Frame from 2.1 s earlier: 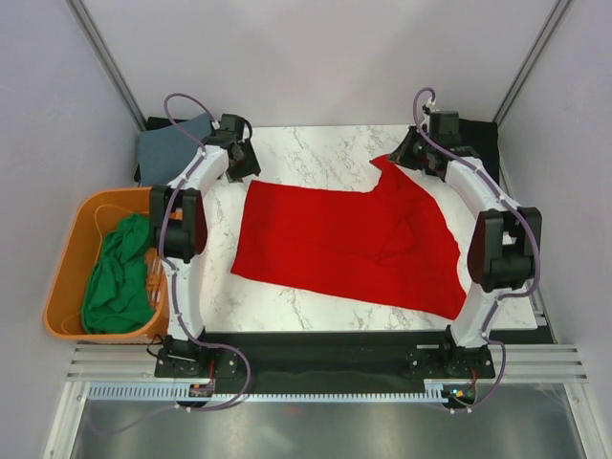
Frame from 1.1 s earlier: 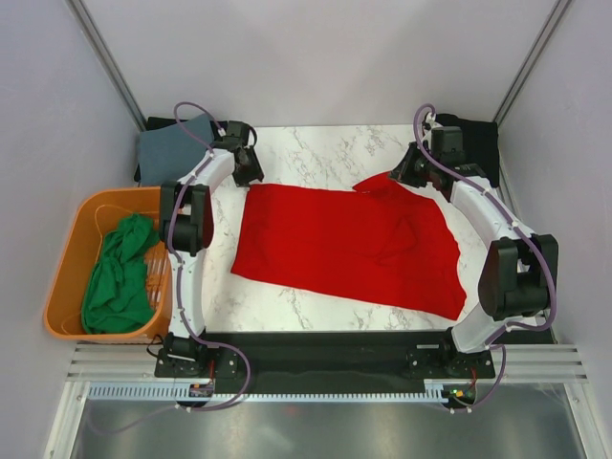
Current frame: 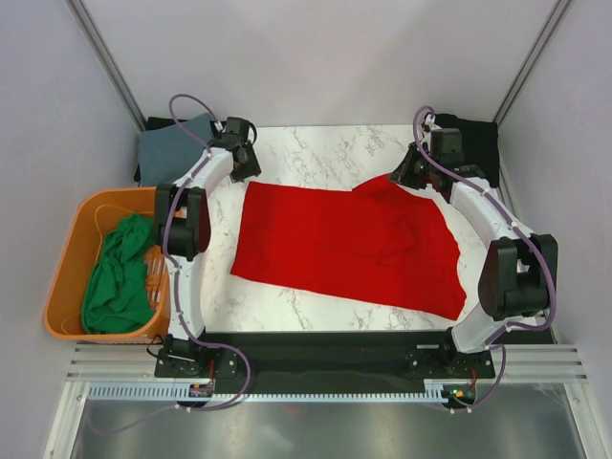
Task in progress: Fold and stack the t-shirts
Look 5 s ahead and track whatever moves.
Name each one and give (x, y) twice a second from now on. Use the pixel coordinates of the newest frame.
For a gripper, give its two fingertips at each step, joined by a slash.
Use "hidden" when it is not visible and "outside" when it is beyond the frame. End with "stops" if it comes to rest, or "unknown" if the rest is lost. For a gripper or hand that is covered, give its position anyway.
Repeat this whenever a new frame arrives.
red t-shirt: (352, 243) (352, 243) (352, 242) (350, 253) (349, 260) (348, 261) (348, 262) (337, 246) (325, 231) stops
robot's left gripper: (244, 179)/(256, 175) (251, 184)/(257, 182) (255, 180)/(255, 180) (244, 194)/(244, 194) (239, 206)/(239, 206) (213, 218)/(240, 208) (262, 230)/(287, 228) (259, 266)/(282, 261) (306, 294)/(329, 289) (317, 285)/(341, 280) (270, 289)/(295, 284)
robot's right gripper: (390, 178)/(390, 178) (390, 179)/(390, 179) (393, 176)/(393, 176) (422, 208)/(422, 208) (431, 251)/(431, 251) (421, 260)/(439, 276) (392, 254)/(409, 271) (368, 209)/(385, 224) (330, 168)/(346, 179) (323, 160)/(340, 171) (346, 212)/(370, 219)

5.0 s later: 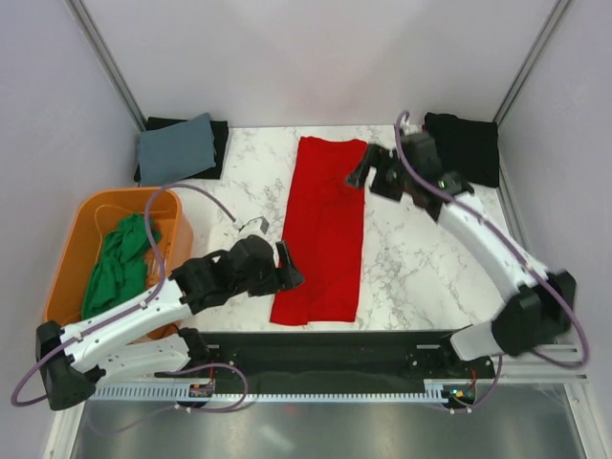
red t-shirt: (323, 229) (323, 229) (323, 229) (324, 229) (325, 229) (330, 229) (332, 210) (332, 207) stops
robot's left gripper: (277, 283)/(302, 278) (255, 306)/(280, 299) (253, 313)/(277, 307) (267, 312)/(285, 307) (281, 311)/(281, 311) (291, 297)/(291, 297) (295, 251)/(295, 251) (294, 219)/(294, 219) (296, 207)/(296, 207) (294, 183)/(303, 179) (276, 219)/(286, 214)
robot's right gripper: (347, 183)/(371, 192) (353, 305)/(372, 312) (352, 316)/(355, 317) (356, 318)/(356, 318) (358, 318)/(358, 318) (364, 306)/(364, 306) (371, 263)/(371, 263) (374, 231)/(374, 231) (368, 216)/(368, 216) (358, 189)/(374, 194) (370, 242)/(387, 248)

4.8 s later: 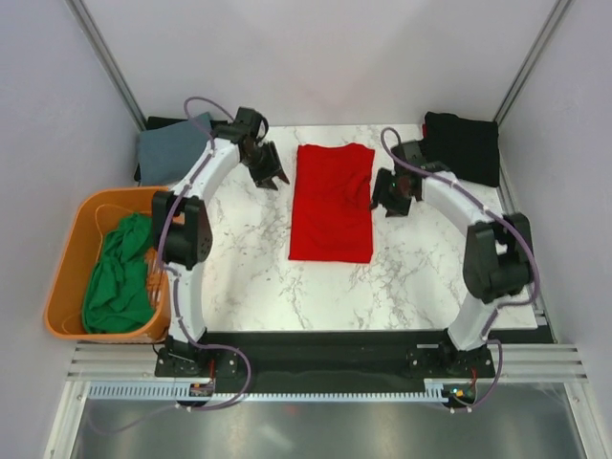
red t-shirt: (332, 203) (332, 203) (332, 203) (332, 203) (332, 204) (334, 222) (335, 245) (338, 245) (335, 241) (335, 232) (335, 230)
robot's left gripper: (279, 189)/(289, 184) (274, 248)/(285, 244) (275, 258)/(291, 252) (282, 259)/(293, 254) (291, 258)/(291, 258) (294, 263)/(294, 263) (289, 283)/(289, 283) (293, 252)/(293, 252) (285, 219)/(285, 219) (281, 211)/(291, 206) (269, 205)/(283, 199)
robot's right gripper: (369, 210)/(386, 215) (364, 258)/(377, 265) (363, 258)/(365, 259) (363, 259)/(363, 259) (362, 259)/(362, 259) (375, 268)/(375, 268) (389, 280)/(389, 280) (388, 245)/(388, 245) (373, 214)/(373, 214) (355, 192)/(375, 200) (366, 214)/(392, 223)

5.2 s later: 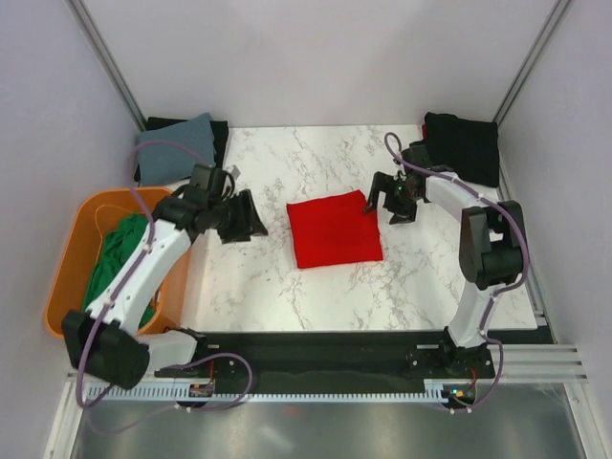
red t-shirt: (335, 230) (334, 230) (338, 228) (395, 178) (432, 143) (444, 135) (450, 137) (455, 141) stops
robot's left gripper: (251, 237)/(266, 232) (218, 260)/(234, 256) (219, 272)/(237, 269) (219, 273)/(237, 268) (218, 272)/(238, 267) (217, 272)/(237, 267) (217, 272)/(237, 267) (218, 272)/(238, 267) (218, 272)/(238, 266) (217, 271)/(237, 266) (214, 272)/(242, 265)
robot's right gripper: (365, 213)/(390, 221) (354, 201)/(367, 205) (365, 200)/(365, 200) (415, 150)/(415, 150) (456, 105)/(456, 105) (466, 98)/(466, 98) (475, 104)/(475, 104) (485, 116)/(485, 116) (493, 109)/(511, 127) (498, 82)/(522, 105) (352, 240)/(380, 244)

